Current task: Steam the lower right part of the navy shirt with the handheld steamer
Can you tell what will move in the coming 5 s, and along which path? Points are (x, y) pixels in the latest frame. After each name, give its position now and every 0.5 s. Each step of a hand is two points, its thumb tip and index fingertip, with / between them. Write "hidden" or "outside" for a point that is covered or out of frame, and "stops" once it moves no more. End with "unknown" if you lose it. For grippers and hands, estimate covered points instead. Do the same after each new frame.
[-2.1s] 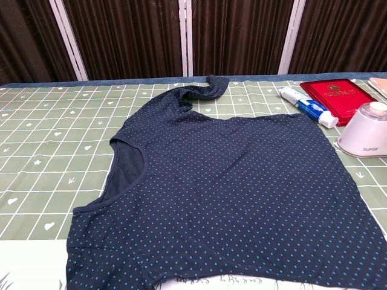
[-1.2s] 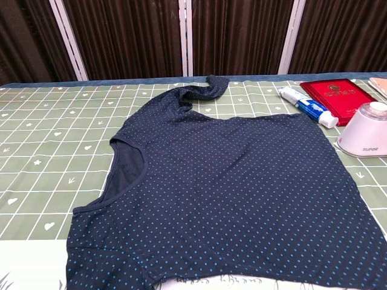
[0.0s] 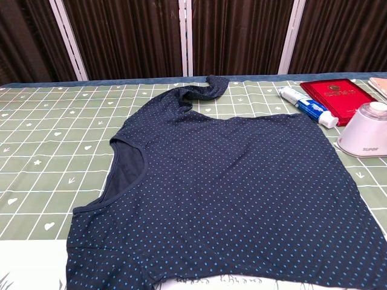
pink handheld steamer: (375, 129) (375, 129) (372, 126) (380, 105) (337, 98) (270, 175) (223, 219) (235, 221) (273, 199) (278, 200) (254, 220)
right robot hand: outside (386, 116)/(384, 97) outside outside (373, 95)/(352, 82) (304, 158)/(273, 143) (256, 193)/(226, 185) (267, 197)/(237, 190) (302, 182)/(275, 172) (308, 185)/(281, 173) (287, 203)/(258, 191)

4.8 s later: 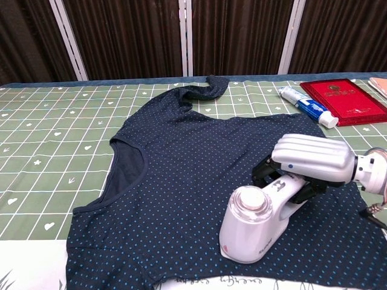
pink handheld steamer: (259, 218) (246, 224) (296, 192) (305, 190) (281, 220) (299, 198) (308, 208) (313, 222) (326, 226) (351, 194) (357, 131)
right robot hand: (291, 201)/(262, 189) (280, 205)/(250, 195) (325, 178)/(299, 166) (334, 179)/(308, 164) (315, 202)/(283, 190) (331, 185)/(303, 171) (340, 194)/(309, 178) (349, 206)/(314, 190) (361, 208)/(324, 193) (384, 184)/(356, 168) (386, 128)/(374, 112)

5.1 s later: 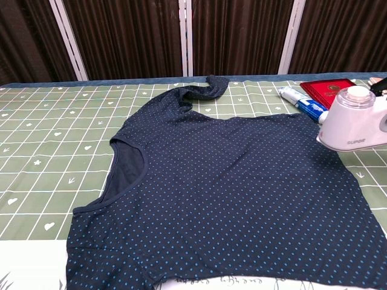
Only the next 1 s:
pink handheld steamer: (357, 118) (381, 135) (386, 138)
robot's right hand: (372, 100) (386, 111) outside

